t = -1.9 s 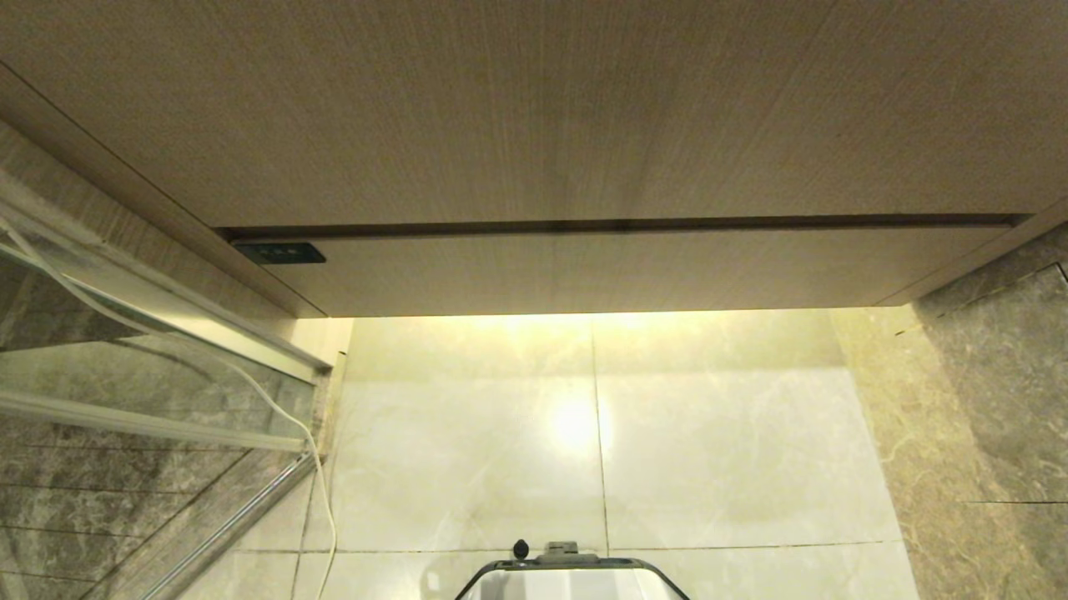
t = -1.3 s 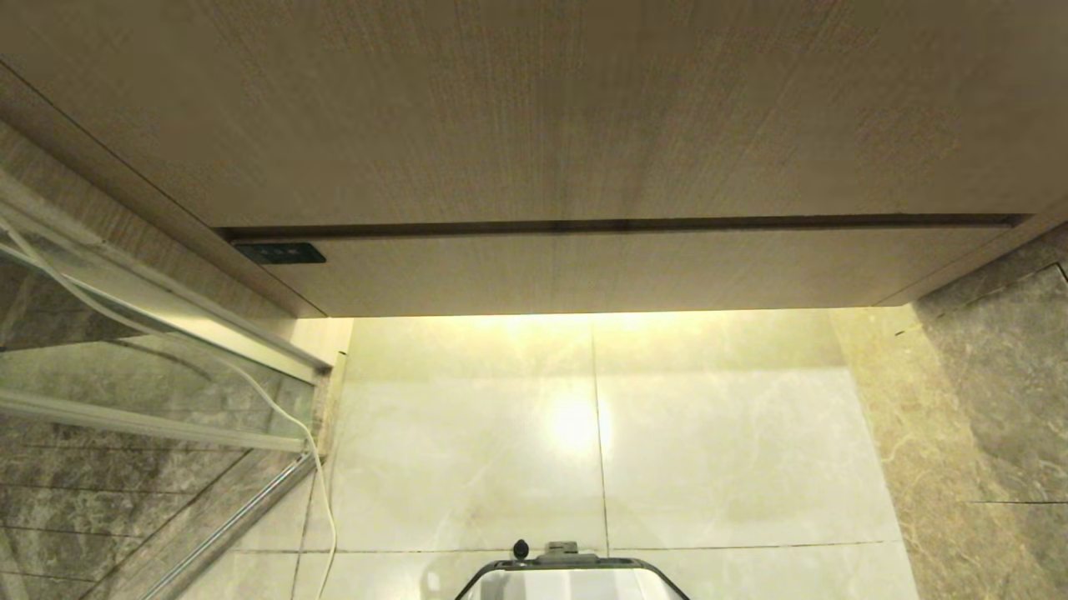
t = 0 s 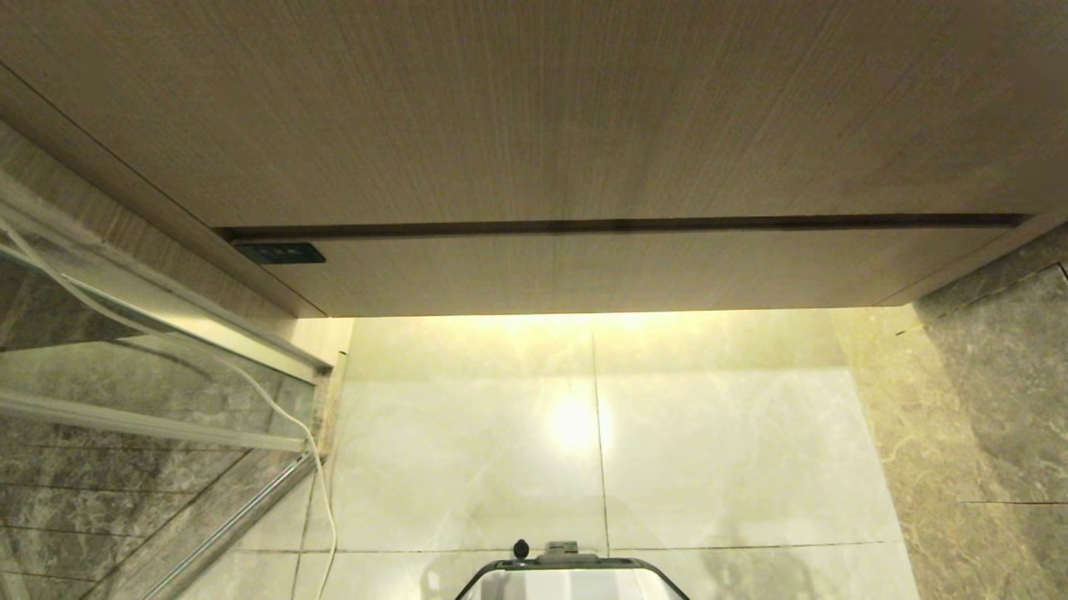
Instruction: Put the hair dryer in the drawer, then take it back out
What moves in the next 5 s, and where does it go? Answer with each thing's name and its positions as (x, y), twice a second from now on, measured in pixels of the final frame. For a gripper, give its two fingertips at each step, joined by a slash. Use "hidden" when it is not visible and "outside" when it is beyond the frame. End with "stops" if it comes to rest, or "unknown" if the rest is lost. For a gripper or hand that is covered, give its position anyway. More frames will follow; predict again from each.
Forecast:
robot's right gripper: outside outside (928, 522)/(928, 519) (842, 509)/(845, 470) (787, 468)/(799, 381) (775, 413)/(804, 319) (728, 375)/(763, 285) (686, 346)/(725, 263) (672, 319)/(713, 243) (669, 308)/(712, 236) (671, 293)/(717, 222)

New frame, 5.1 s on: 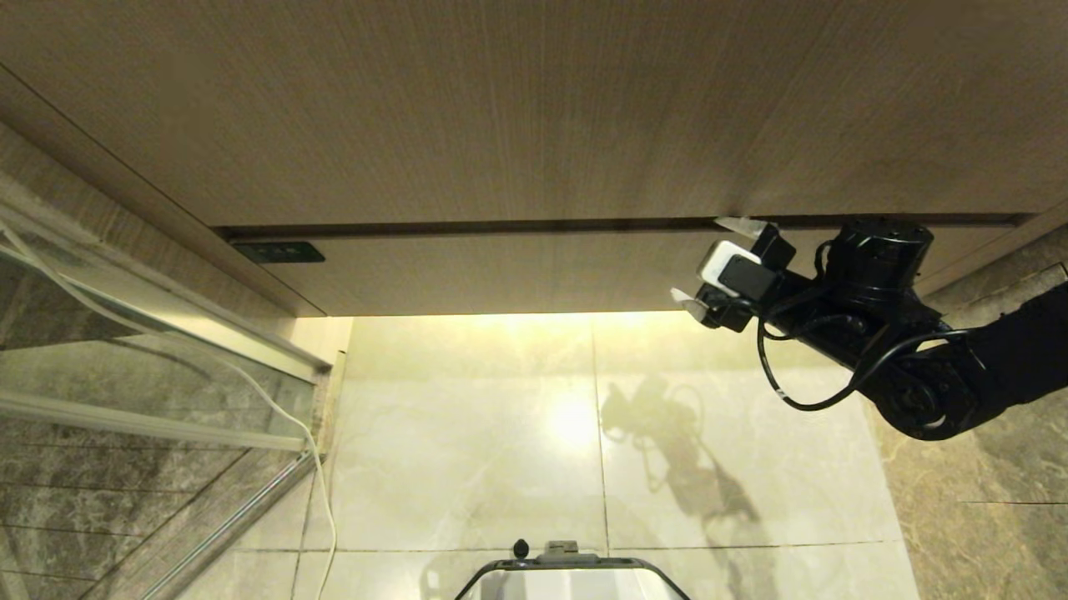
wooden drawer: (614, 267) (614, 267) (614, 267) (614, 267) (614, 267) (614, 267) (614, 267) (614, 276) (613, 302) (612, 321) (612, 322)
robot's right gripper: (673, 293)/(719, 221) (681, 303)/(720, 225) (677, 306)/(709, 227) (671, 310)/(698, 235) (677, 304)/(706, 229) (688, 297)/(721, 219) (683, 288)/(718, 211) (681, 298)/(714, 228) (692, 358)/(714, 287) (728, 414)/(753, 344) (757, 432)/(783, 357)

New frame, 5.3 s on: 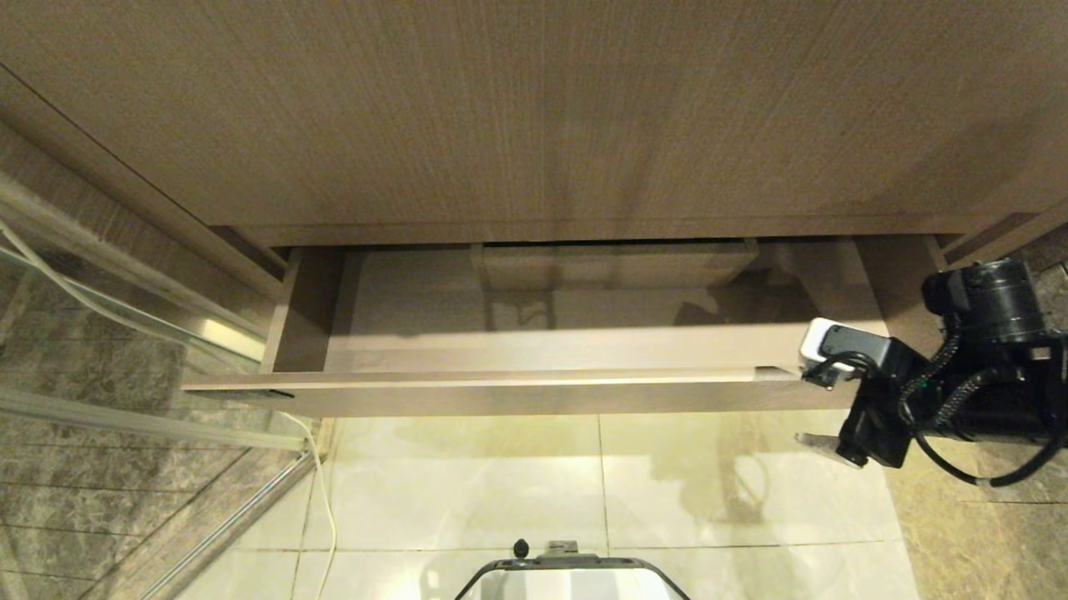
wooden drawer: (612, 323) (614, 336) (616, 357) (619, 381) (622, 403) (622, 415) (622, 417) (622, 417) (622, 417) (622, 417) (545, 419)
robot's right gripper: (794, 437)/(829, 358) (899, 448)/(945, 387) (997, 421)/(999, 419) outside outside outside stops

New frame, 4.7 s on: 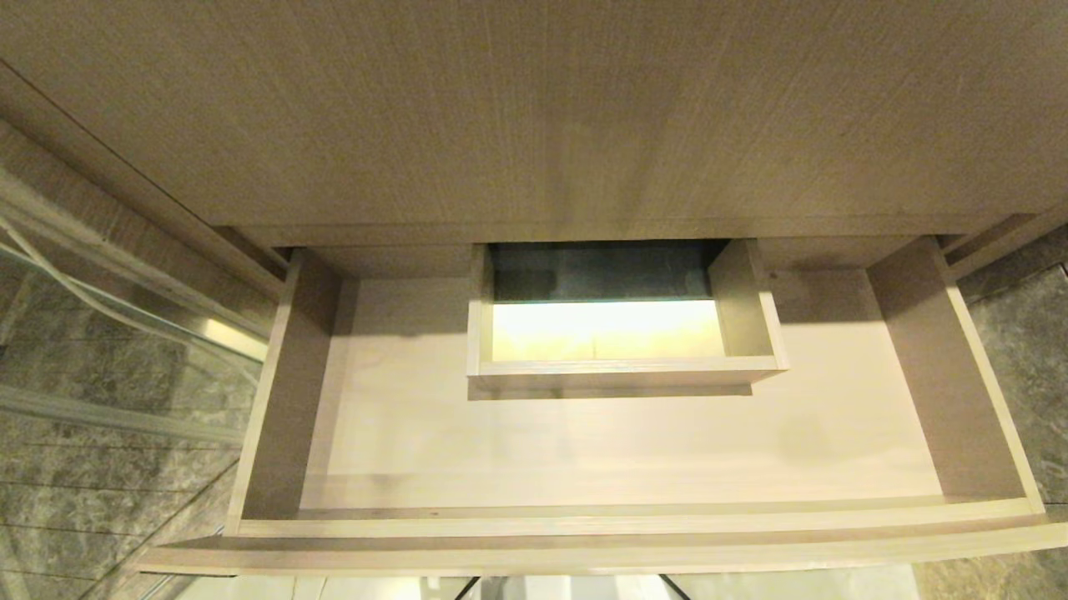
wooden drawer: (622, 417) (507, 419) (480, 420) (507, 416) (625, 416) (722, 437) (755, 444) (779, 457) (803, 472) (821, 483) (821, 483)

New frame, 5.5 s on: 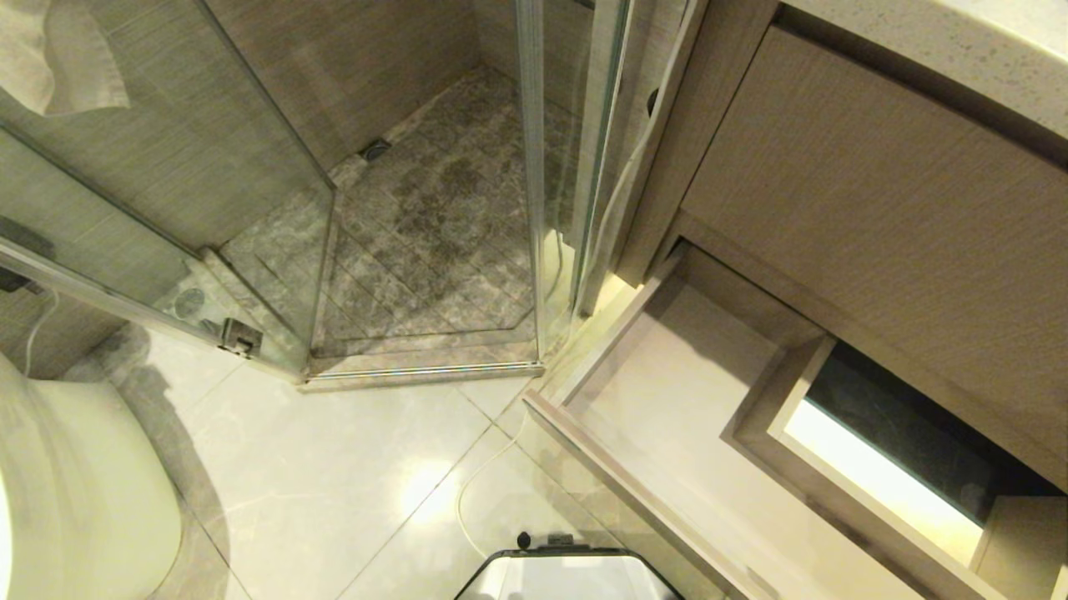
wooden drawer: (821, 483) (806, 486) (789, 490) (779, 493) (773, 495) (776, 504) (786, 535) (791, 577) stops

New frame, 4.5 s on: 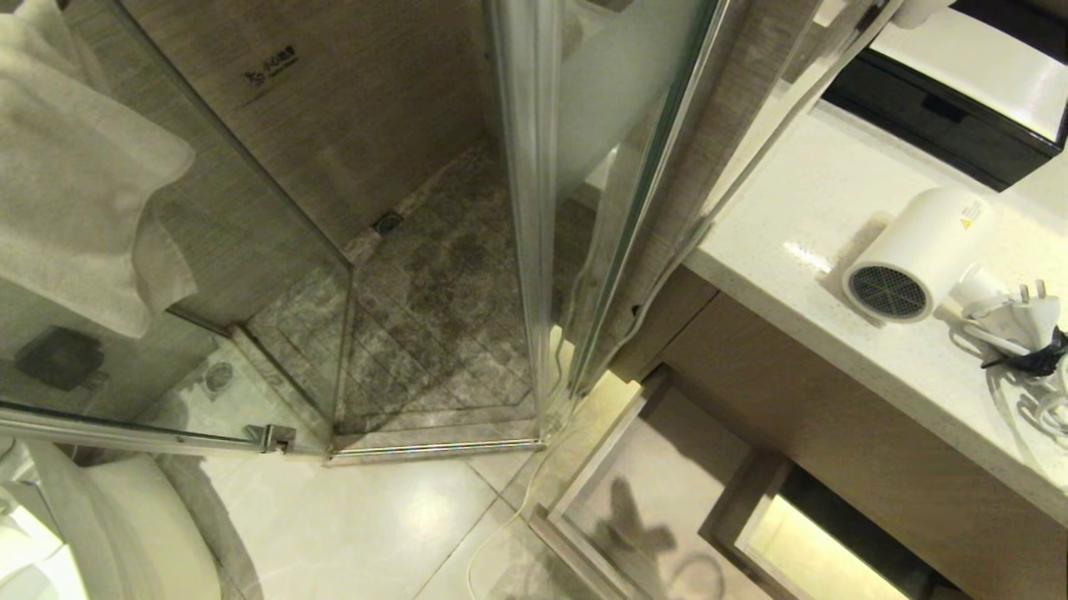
robot's right gripper: outside outside outside (1043, 444)/outside (1035, 378)/outside (1049, 328)/outside (1045, 344)/outside (1057, 381)/outside (1035, 424)/outside (1000, 388)/outside (983, 368)/(1057, 286)

